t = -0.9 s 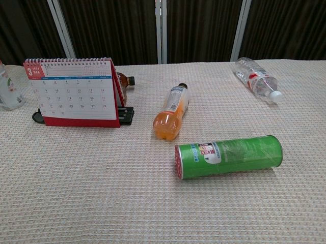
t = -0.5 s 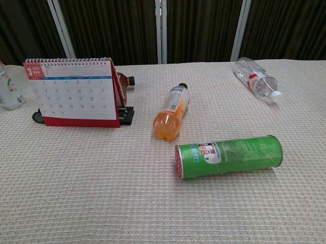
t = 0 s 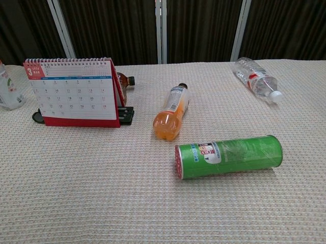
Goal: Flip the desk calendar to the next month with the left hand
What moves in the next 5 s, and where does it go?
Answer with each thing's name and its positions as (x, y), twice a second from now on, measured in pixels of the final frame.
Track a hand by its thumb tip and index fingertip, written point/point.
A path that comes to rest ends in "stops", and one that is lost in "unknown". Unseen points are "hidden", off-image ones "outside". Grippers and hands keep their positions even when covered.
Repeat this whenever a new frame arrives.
left robot hand: outside outside outside (3, 152)/(39, 112) (14, 147)/(50, 108) (30, 129)/(69, 96) (57, 78)/(61, 40) (53, 96)/(66, 48) (49, 91)/(59, 42) (43, 86)/(51, 37) outside

